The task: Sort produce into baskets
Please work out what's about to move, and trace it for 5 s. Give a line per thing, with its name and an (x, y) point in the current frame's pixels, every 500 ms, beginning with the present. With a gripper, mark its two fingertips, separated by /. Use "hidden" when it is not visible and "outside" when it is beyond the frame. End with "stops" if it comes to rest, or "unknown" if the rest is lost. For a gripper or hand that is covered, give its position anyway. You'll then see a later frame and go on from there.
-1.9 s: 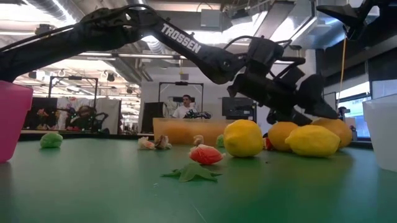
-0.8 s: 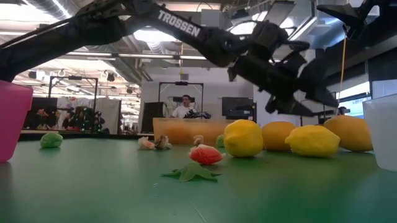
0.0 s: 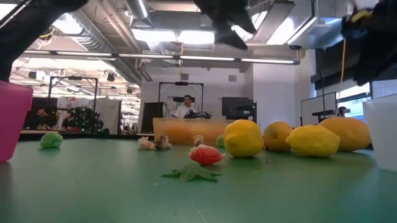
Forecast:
large yellow-orange mango: (344, 134) (344, 134) (341, 134) (333, 133) (329, 133) hidden hidden hidden hidden hidden hidden
robot's left gripper: (247, 48)/(254, 32) (217, 21)/(221, 4) (206, 21)/(208, 3) (206, 21)/(208, 3) (201, 21)/(203, 2) (197, 14)/outside outside outside outside outside outside
robot's right gripper: (356, 84)/(363, 89) (364, 106)/(362, 104) (362, 121)/(349, 117) (349, 135)/(337, 130) (331, 149)/(322, 143) (330, 147)/(325, 143) (294, 103)/(294, 107) outside/(258, 2) outside outside outside

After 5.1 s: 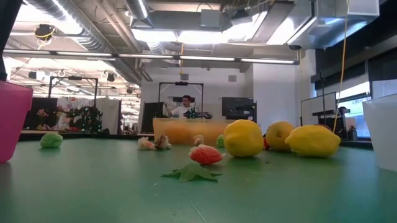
large yellow-orange mango: hidden hidden hidden hidden hidden (220, 8) (217, 48) (213, 89) (212, 112) (211, 123) (211, 128)
robot's left gripper: outside outside outside outside outside (216, 11)/outside (217, 86)/(227, 76) (212, 105)/(223, 96) (210, 107)/(223, 97) (208, 107)/(224, 96) (218, 48)/(229, 28)

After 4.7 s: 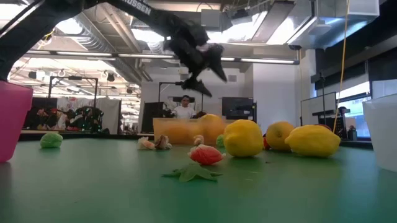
robot's left gripper: (213, 95)/(227, 80) (207, 9)/outside outside outside outside outside (113, 22)/outside (118, 23)/outside (118, 27)/outside (127, 45)/(134, 15) (122, 61)/(135, 35)
robot's right gripper: outside outside outside outside outside outside outside/(348, 10) (335, 27)/(339, 52) (305, 43)/(312, 59) (297, 40)/(307, 55) (295, 44)/(309, 56)

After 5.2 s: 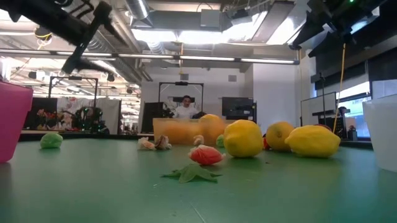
red apple: (320, 134) (320, 134) (320, 134) (320, 134) (320, 134) (321, 134) (322, 134) (322, 134) (312, 129) (276, 110) hidden
robot's left gripper: (114, 73)/(130, 49) (126, 55)/(137, 28) (124, 52)/(136, 28) (123, 55)/(135, 31) (121, 59)/(134, 35) (121, 59)/(134, 35) (122, 59)/(134, 35) (121, 59)/(134, 35) (121, 59)/(134, 35) (122, 58)/(135, 34) (137, 27)/outside
robot's right gripper: (295, 45)/(311, 56) (306, 71)/(325, 78) (316, 96)/(340, 97) (304, 112)/(327, 111) (307, 131)/(329, 128) (307, 140)/(330, 138) (308, 140)/(329, 140) (313, 140)/(328, 140) (304, 138)/(319, 140) (255, 91)/(267, 101) (218, 14)/(225, 34)

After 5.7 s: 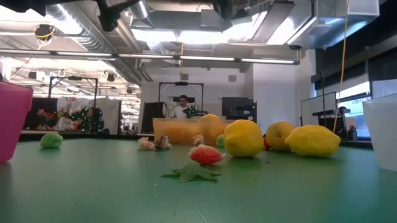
robot's right gripper: outside outside outside outside outside outside outside outside outside outside/(186, 18) outside/(179, 1)

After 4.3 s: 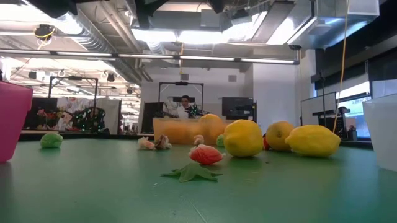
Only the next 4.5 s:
robot's right gripper: outside outside/(184, 11) outside outside outside outside outside/(181, 12) (202, 8)/(212, 41) (210, 12)/(219, 44) (207, 13)/(217, 44)

